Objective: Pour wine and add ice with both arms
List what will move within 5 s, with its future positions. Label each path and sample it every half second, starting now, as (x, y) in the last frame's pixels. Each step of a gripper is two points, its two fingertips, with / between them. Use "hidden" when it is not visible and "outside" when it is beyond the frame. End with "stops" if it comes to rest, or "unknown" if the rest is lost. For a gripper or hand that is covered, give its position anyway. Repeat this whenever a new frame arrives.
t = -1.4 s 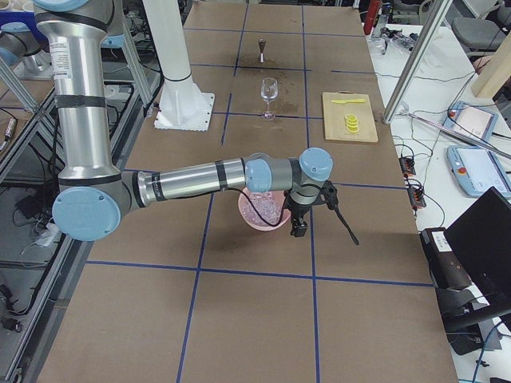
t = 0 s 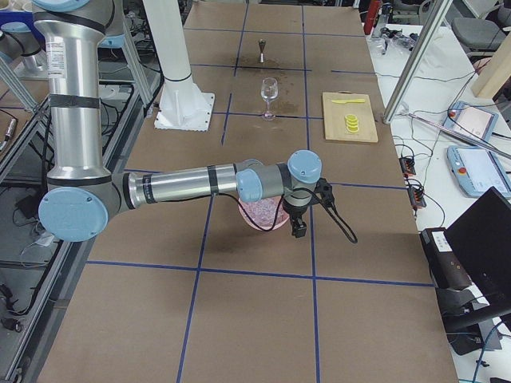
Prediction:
robot's left gripper: outside (295, 3)/(289, 8) (288, 24)/(283, 28) (275, 24)/(271, 28) (272, 21)/(268, 26) (266, 29)/(262, 36) (260, 34)/(256, 41) (258, 42)/(254, 49) (260, 44)/(257, 51) (261, 47)/(259, 54) (262, 48)/(259, 54)

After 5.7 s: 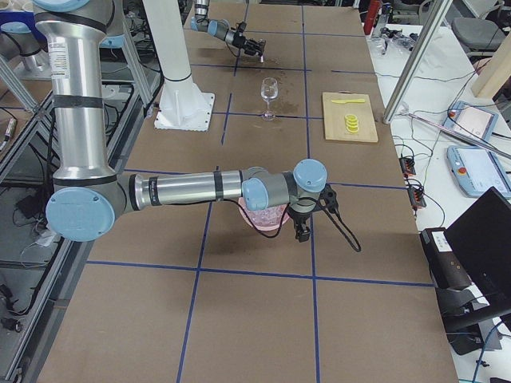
metal jigger: (262, 51) (263, 49) (263, 46) (264, 50) (266, 55) (270, 59) (275, 62) stops
robot's left gripper: (262, 49)/(261, 53) (263, 49)/(262, 52) (264, 47)/(263, 49) (266, 45)/(265, 47) (266, 56)/(265, 59) (273, 60)/(271, 64) (277, 61)/(276, 65) stops
robot's right gripper: (290, 213)/(298, 237) (290, 213)/(298, 237) (292, 211)/(300, 235) (296, 205)/(306, 228) (297, 200)/(307, 223) stops

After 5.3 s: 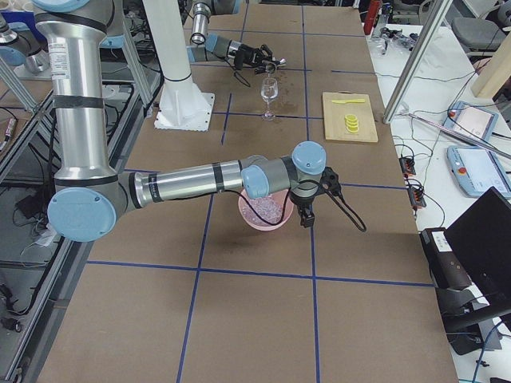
metal jigger: (276, 65) (277, 64) (277, 63) (277, 61) (277, 55) (277, 47) (276, 34) (271, 31) (266, 29) (263, 32) (261, 34)
robot's left gripper: (279, 63)/(278, 67) (280, 64)/(279, 68) (280, 63)/(279, 66) (281, 59)/(280, 63) (282, 54)/(281, 58) (280, 43)/(279, 47) (279, 29)/(278, 33) (274, 22)/(273, 26) (269, 27)/(268, 31) (264, 29)/(263, 31) (261, 32)/(260, 34)

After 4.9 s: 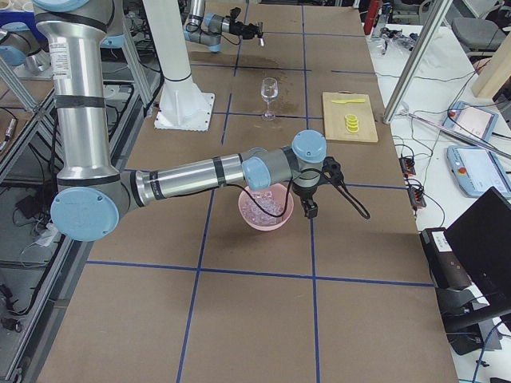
metal jigger: (261, 34) (259, 37) (258, 41) (256, 44) (256, 45) stops
robot's left gripper: (261, 32)/(260, 34) (262, 28)/(261, 31) (261, 32)/(261, 35) (257, 44)/(256, 47) stops

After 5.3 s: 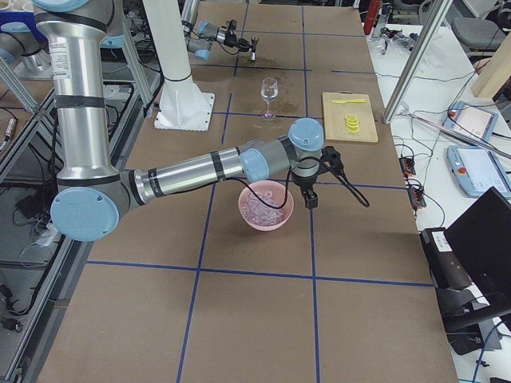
robot's left gripper: (254, 47)/(254, 49) (252, 48)/(252, 50) (252, 49)/(251, 51) (250, 46)/(249, 53) (249, 43)/(248, 51) (251, 37)/(250, 45) (253, 32)/(252, 40) (254, 31)/(254, 39) (257, 27)/(258, 36) (268, 12)/(270, 21) outside

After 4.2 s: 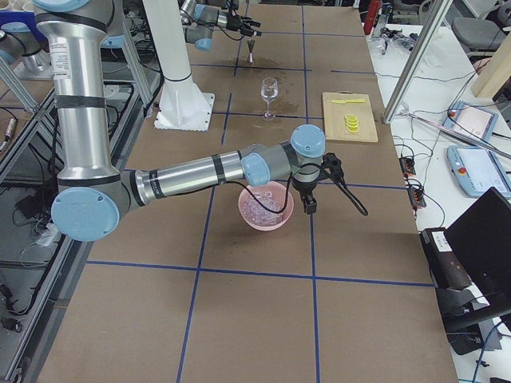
robot's left gripper: (260, 23)/(261, 32) (272, 7)/(275, 15) outside outside outside outside outside outside outside outside outside
robot's right gripper: (298, 187)/(307, 210) (298, 188)/(307, 211) (298, 187)/(307, 211) (298, 189)/(306, 212) (297, 189)/(306, 212) (296, 190)/(305, 213) (296, 189)/(305, 212) (298, 188)/(307, 211) (294, 186)/(300, 210) (277, 187)/(280, 210) (267, 190)/(268, 211)

